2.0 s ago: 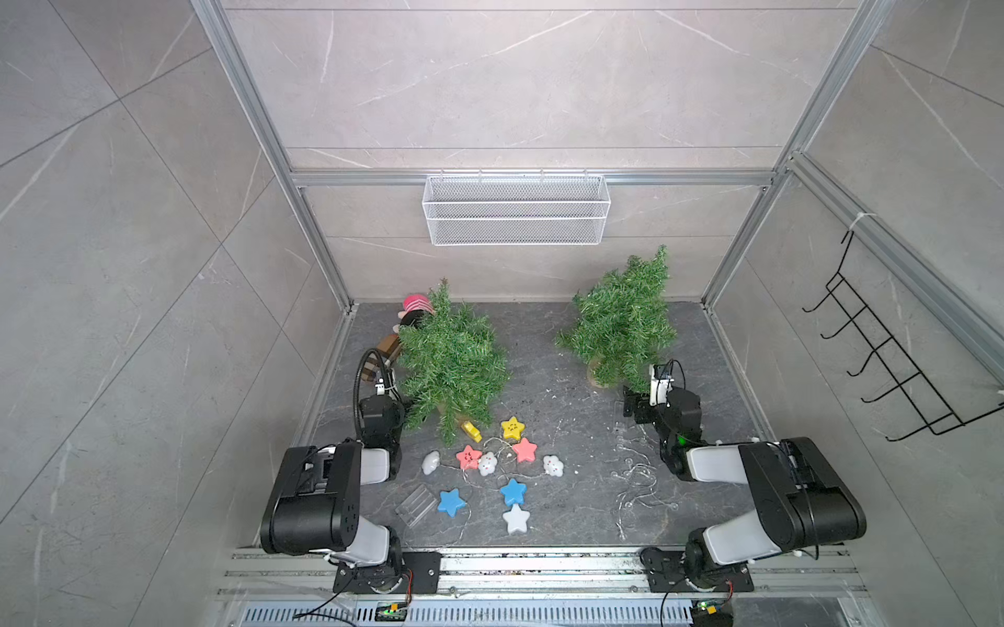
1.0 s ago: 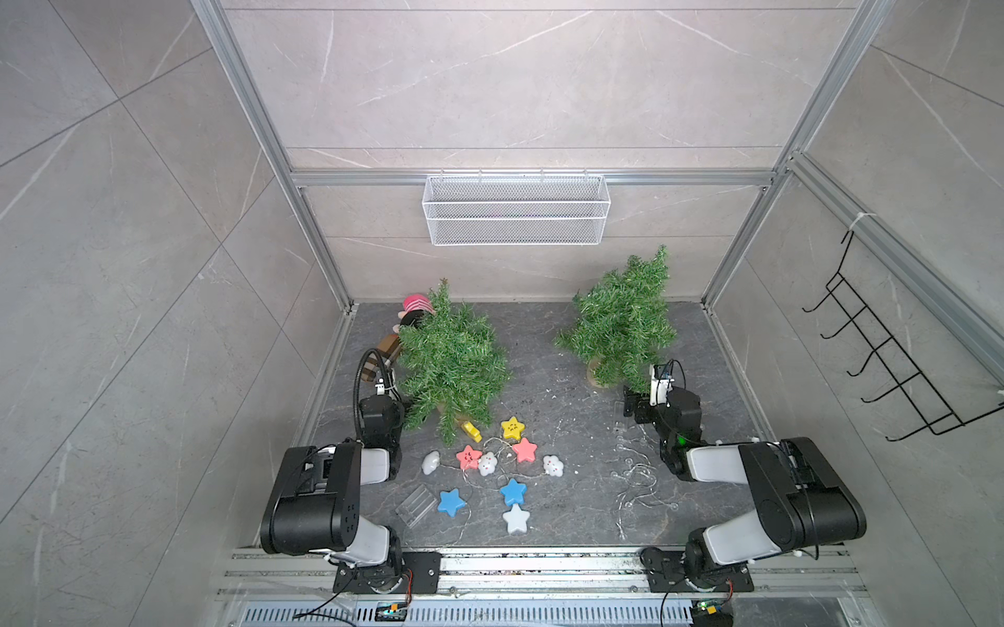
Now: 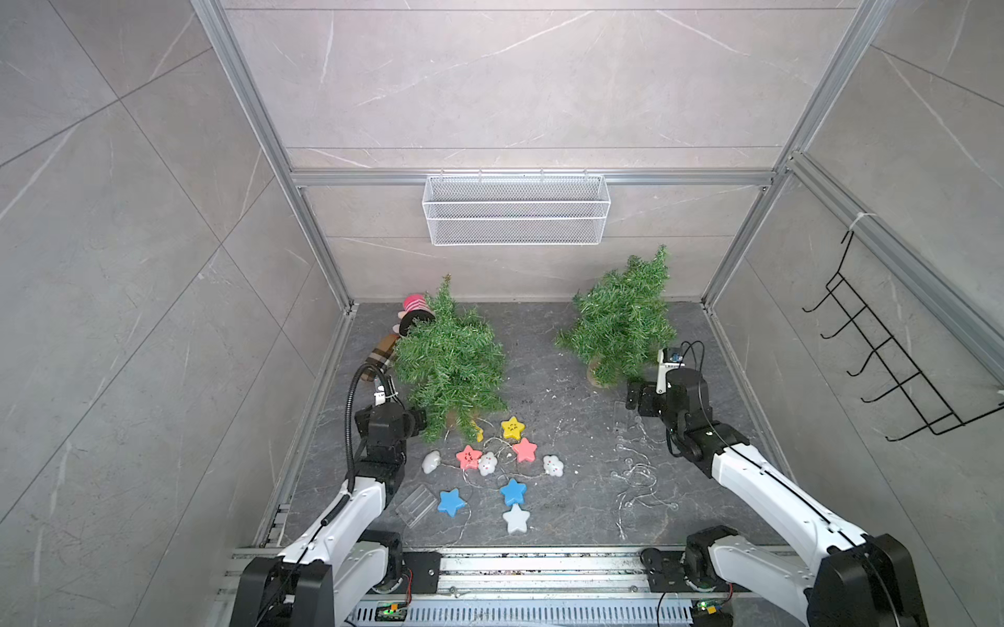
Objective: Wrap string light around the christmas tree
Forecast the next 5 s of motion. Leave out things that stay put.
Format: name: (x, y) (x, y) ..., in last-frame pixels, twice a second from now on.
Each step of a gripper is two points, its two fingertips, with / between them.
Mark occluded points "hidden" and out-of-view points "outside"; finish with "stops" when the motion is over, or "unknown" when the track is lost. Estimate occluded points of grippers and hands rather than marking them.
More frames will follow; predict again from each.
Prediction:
robot's left gripper: (372, 408)/(413, 399) (360, 415)/(402, 401) (355, 417)/(393, 396) (363, 420)/(402, 403) (378, 421)/(418, 408) (385, 420)/(425, 409) (386, 434)/(425, 422) (399, 435)/(430, 424) (402, 456)/(429, 440) (401, 447)/(428, 431) (398, 447)/(427, 431)
robot's right gripper: (629, 382)/(669, 385) (620, 396)/(651, 406) (600, 402)/(630, 405) (578, 433)/(584, 431) (537, 456)/(552, 451) (525, 463)/(544, 456) (489, 454)/(510, 445) (487, 436)/(505, 430) (500, 504)/(519, 487) (513, 506)/(527, 486) (538, 500)/(557, 479)

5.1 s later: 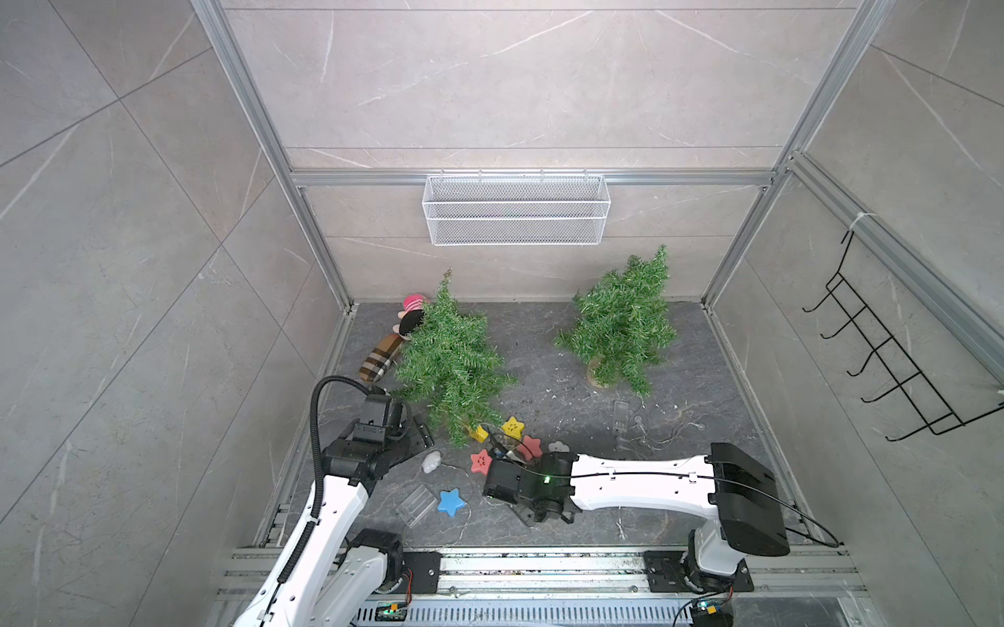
star and cloud string light: (489, 470) (493, 469) (494, 469) (496, 471) (496, 470) (503, 468) (506, 467) (512, 466) (521, 460) stops
robot's left gripper: (398, 447)/(427, 431) (398, 444)/(425, 429) (398, 442)/(425, 428) (400, 434)/(421, 425) (442, 429)/(460, 429) (478, 440)/(497, 446) (463, 434)/(486, 440) (487, 453)/(508, 464) (494, 478)/(515, 494) (489, 487)/(499, 493) (472, 462)/(473, 462)
robot's right gripper: (522, 501)/(542, 479) (452, 499)/(468, 484) (444, 473)/(462, 460) (454, 478)/(455, 477) (466, 464)/(467, 464) (496, 438)/(496, 438) (507, 443)/(508, 444) (535, 435)/(536, 435) (540, 420)/(540, 420) (540, 416)/(541, 416) (543, 410)/(543, 411)

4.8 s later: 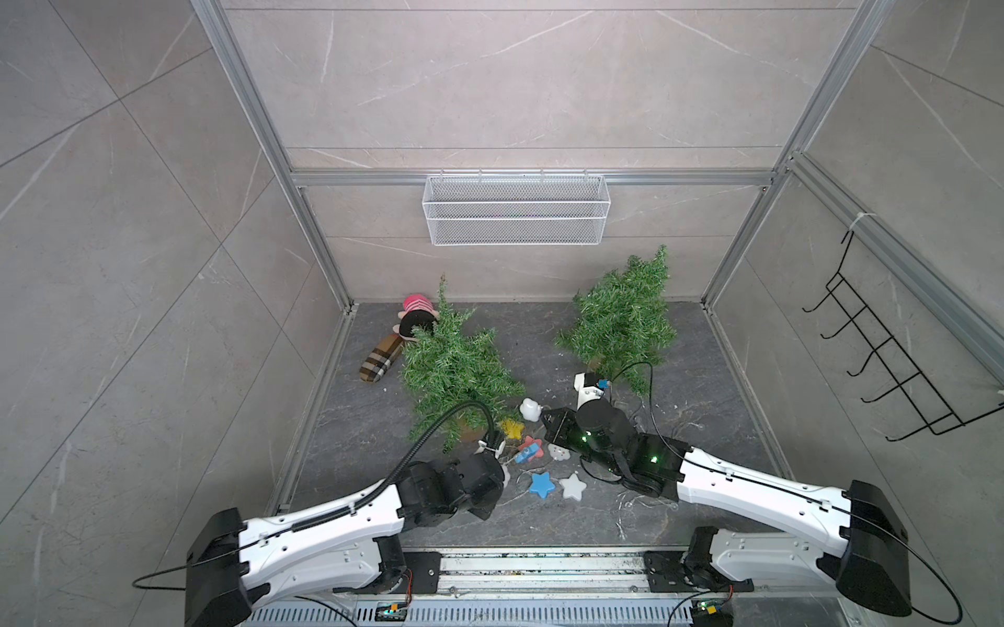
star and cloud string light: (521, 458) (515, 455) (493, 451) (493, 450) (493, 448) (491, 445) (493, 445) (496, 448) (499, 448) (502, 448) (511, 451)
robot's left gripper: (488, 483)/(489, 483) (435, 444)/(436, 444) (387, 424)/(388, 424) (393, 416)/(394, 416) (403, 409)/(404, 409) (413, 374)/(414, 374) (417, 381)/(422, 380) (410, 381)/(423, 378) (402, 382)/(418, 379) (418, 405)/(436, 405) (444, 417)/(461, 419)
robot's right gripper: (542, 414)/(543, 414) (520, 410)/(520, 410) (480, 423)/(480, 423) (480, 424)/(481, 424) (478, 425)/(479, 425) (469, 416)/(470, 416) (467, 427)/(475, 429) (470, 435)/(488, 434) (515, 446)/(533, 439) (552, 457)/(576, 448) (569, 467)/(587, 461)

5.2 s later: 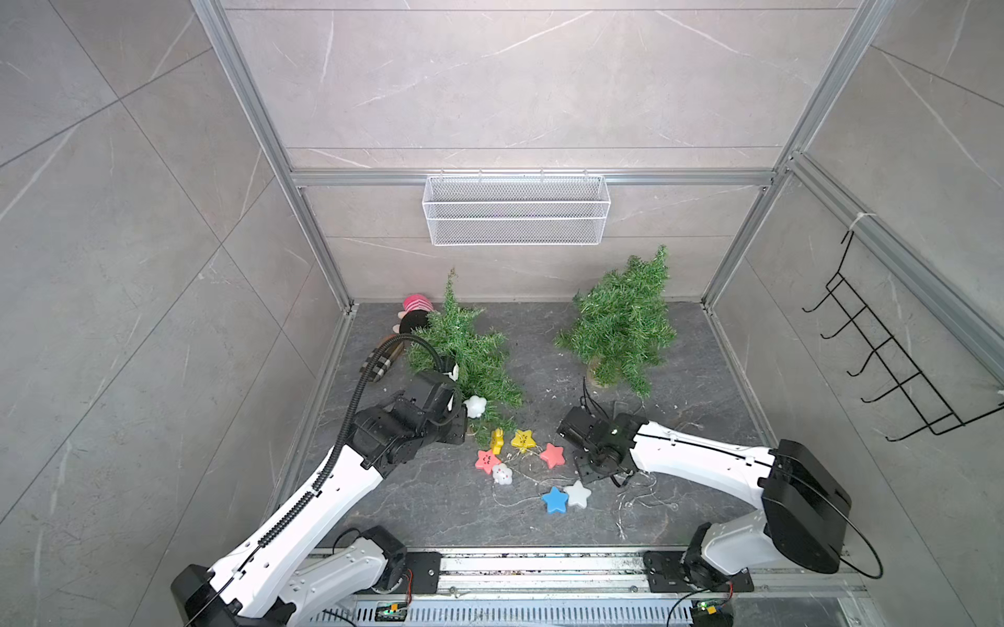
star and cloud string light: (516, 453) (517, 453) (519, 453) (519, 453) (530, 453) (530, 452) (532, 450) (535, 448) (536, 444) (537, 444) (543, 437)
robot's left gripper: (448, 414)/(465, 416) (456, 414)/(473, 416) (455, 415)/(472, 417) (451, 418)/(468, 421) (483, 425)/(502, 433) (523, 435)/(539, 445) (533, 434)/(541, 438) (539, 427)/(545, 430) (549, 391)/(556, 394) (551, 392)/(557, 395) (555, 399)/(561, 403)
robot's right gripper: (584, 469)/(606, 461) (514, 454)/(533, 447) (511, 440)/(524, 436) (520, 438)/(521, 437) (534, 427)/(535, 427) (524, 421)/(524, 421) (524, 417)/(525, 417) (528, 412)/(540, 409) (565, 443)/(581, 439) (544, 464)/(559, 457) (576, 430)/(577, 430)

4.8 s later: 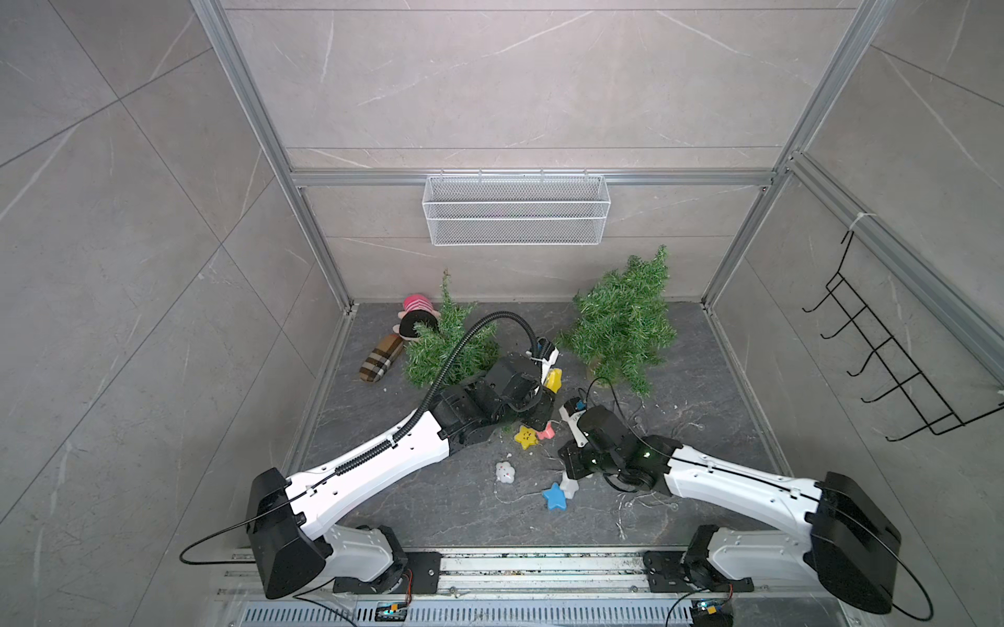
star and cloud string light: (537, 444) (550, 430) (543, 424) (541, 421) (537, 415) (537, 402) (533, 399) (525, 400) stops
robot's left gripper: (547, 394)/(553, 397) (561, 407)/(567, 410) (544, 394)/(550, 397) (553, 365)/(560, 369) (550, 364)/(557, 368) (533, 371)/(540, 374) (540, 340)/(547, 343) (549, 339)/(556, 342) stops
robot's right gripper: (559, 454)/(560, 453) (585, 393)/(586, 393) (562, 401)/(563, 401) (544, 404)/(544, 404) (551, 405)/(552, 405) (549, 353)/(549, 353) (556, 403)/(562, 402) (546, 433)/(562, 427) (534, 436)/(546, 429) (534, 433)/(545, 425) (551, 426)/(554, 424)

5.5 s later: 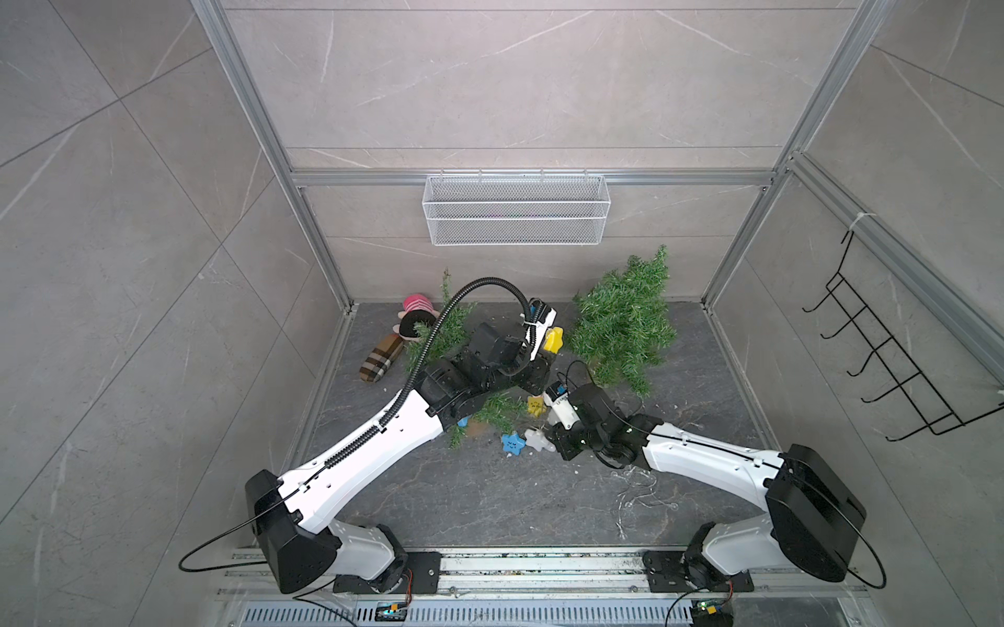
robot's left gripper: (546, 353)/(553, 356) (539, 356)/(545, 359) (539, 355)/(545, 358) (539, 354)/(545, 357) (539, 354)/(545, 357) (529, 348)/(535, 350) (538, 308)/(545, 311) (543, 314)/(549, 317) stops
robot's right gripper: (546, 436)/(551, 433) (537, 439)/(545, 433) (531, 449)/(542, 440) (523, 440)/(530, 434) (527, 438)/(528, 437) (536, 451)/(536, 450) (546, 485)/(555, 478) (533, 407)/(551, 398) (529, 371)/(539, 367) (534, 396)/(551, 387) (535, 364)/(539, 362)

